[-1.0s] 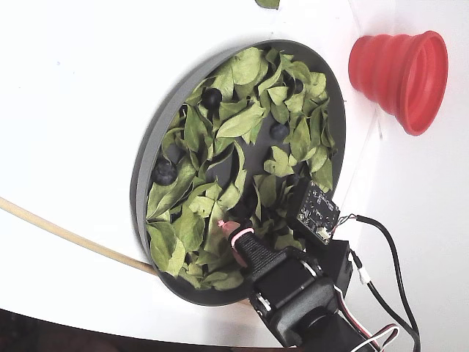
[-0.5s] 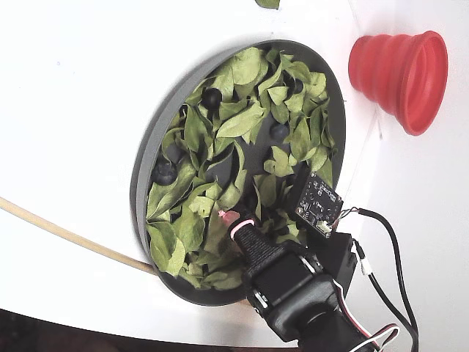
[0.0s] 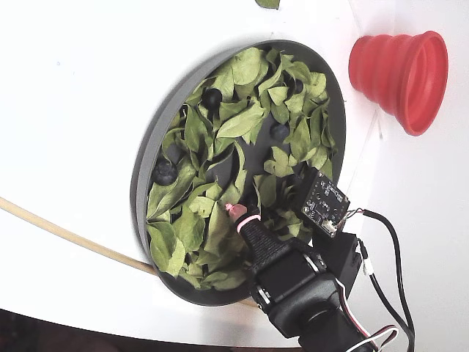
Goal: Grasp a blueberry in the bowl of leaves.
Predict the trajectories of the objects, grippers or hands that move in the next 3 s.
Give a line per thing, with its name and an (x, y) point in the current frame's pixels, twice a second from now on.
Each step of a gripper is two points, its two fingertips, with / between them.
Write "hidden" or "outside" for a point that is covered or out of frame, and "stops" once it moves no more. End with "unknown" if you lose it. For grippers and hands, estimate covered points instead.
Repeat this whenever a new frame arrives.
green leaf: (230, 197) (231, 194) (232, 184) (220, 191) stops
gripper: (248, 223)/(245, 218) (248, 216)/(245, 211) (246, 212)/(243, 206) (245, 213)/(242, 206) (242, 214)/(239, 209) (242, 214)/(240, 211) (239, 219)/(239, 218)

